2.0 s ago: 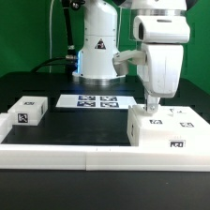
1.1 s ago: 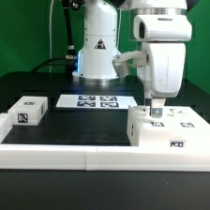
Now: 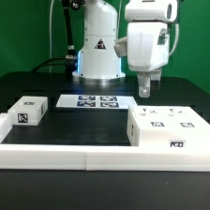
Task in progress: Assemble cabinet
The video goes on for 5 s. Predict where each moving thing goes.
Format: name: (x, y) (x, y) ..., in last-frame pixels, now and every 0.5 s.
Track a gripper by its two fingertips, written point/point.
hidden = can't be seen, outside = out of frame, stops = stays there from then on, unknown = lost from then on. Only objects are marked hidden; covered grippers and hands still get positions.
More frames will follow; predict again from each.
gripper: (146, 96)/(154, 90) (144, 93)/(159, 88) (138, 94)/(172, 90) (139, 96)/(179, 93) (139, 105)/(178, 103) (134, 112)/(174, 110) (136, 121)/(175, 119) (131, 126)/(171, 125) (135, 127)/(174, 125) (137, 127)/(176, 125) (151, 126)/(161, 126)

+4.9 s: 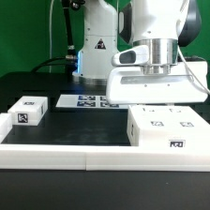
white cabinet body: (169, 126) (168, 126) (168, 123) (168, 117) (168, 114) (169, 111) (169, 108) (167, 109) (164, 111) stops
white cabinet door with handle: (154, 117) (153, 117) (153, 114) (154, 108) (154, 105) (155, 103) (155, 102) (151, 107) (143, 116) stops
white cabinet door with handle: (182, 118) (181, 118) (182, 114) (182, 108) (183, 105) (184, 103) (185, 102) (182, 109) (178, 118) stops
gripper: (148, 126)/(167, 126) (149, 127)/(160, 126) (149, 121)/(159, 121) (150, 95)/(161, 94) (150, 98)/(160, 98) (154, 81)/(165, 80) (155, 79)/(166, 78) (159, 69)/(170, 69) (164, 67)/(172, 67) (154, 68)/(182, 66) (145, 69)/(187, 68)

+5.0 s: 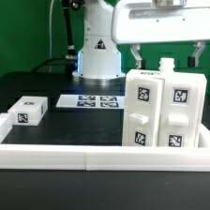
white rectangular cabinet top: (28, 110) (28, 110) (28, 110) (28, 110) (28, 110) (28, 110) (28, 110) (28, 110) (29, 111) (32, 101) (48, 87)
gripper: (145, 69)/(187, 68) (128, 74)/(169, 73) (109, 76)/(149, 75) (63, 82)/(102, 82) (37, 84)/(76, 84) (10, 88)/(49, 88) (7, 95)/(45, 95) (8, 105)/(45, 106) (12, 108)/(43, 109) (14, 108)/(40, 109) (32, 77)/(59, 76)

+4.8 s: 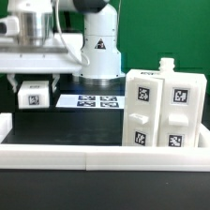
white rectangular cabinet top: (34, 94) (69, 75) (104, 56) (129, 47) (152, 47) (171, 49) (171, 54) (170, 60) (172, 60) (171, 60) (168, 61)
gripper: (21, 91)/(47, 90) (58, 55)/(87, 55) (104, 43)/(137, 46) (102, 46)/(134, 48) (134, 40)/(168, 42) (149, 47)/(184, 49) (152, 52)/(187, 54) (147, 58)/(183, 60) (149, 58)/(185, 60) (149, 58)/(185, 60) (153, 59)/(189, 60)

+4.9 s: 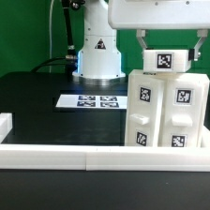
white cabinet body: (166, 111) (168, 111) (169, 111) (170, 111) stops
white cabinet door with handle: (145, 116) (146, 116) (147, 116) (149, 116) stops
white cabinet door with handle: (181, 118) (182, 118) (183, 118) (185, 118) stops
white rectangular cabinet top: (168, 61) (171, 61) (174, 61) stops
gripper: (153, 59)/(188, 60) (161, 60)/(190, 60) (170, 60)/(184, 61) (182, 60)/(179, 61) (186, 53)/(187, 53) (187, 48)/(193, 45) (174, 47)/outside (164, 49)/outside (162, 48)/outside (166, 50)/(200, 46) (174, 56)/(186, 51)

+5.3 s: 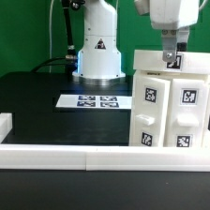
white cabinet door with handle: (150, 116) (148, 116) (145, 116) (145, 116) (145, 116) (147, 115) (149, 115) stops
white cabinet door with handle: (186, 119) (184, 118) (182, 118) (182, 118) (182, 118) (184, 118) (185, 119) (187, 119) (186, 119) (184, 119) (184, 120)
white rectangular cabinet top: (174, 62) (172, 62) (171, 62) (172, 63) (172, 64) (174, 64) (176, 64) (178, 64) (175, 65) (172, 66) (171, 67)
gripper: (171, 60)/(179, 54) (168, 61)/(174, 57) (164, 61)/(177, 57) (156, 60)/(185, 58) (155, 60)/(191, 59) (158, 60)/(192, 60) (166, 61)/(188, 61) (178, 61)/(182, 61) (183, 60)/(179, 61) (187, 50)/(185, 48) (182, 52)/(193, 50)

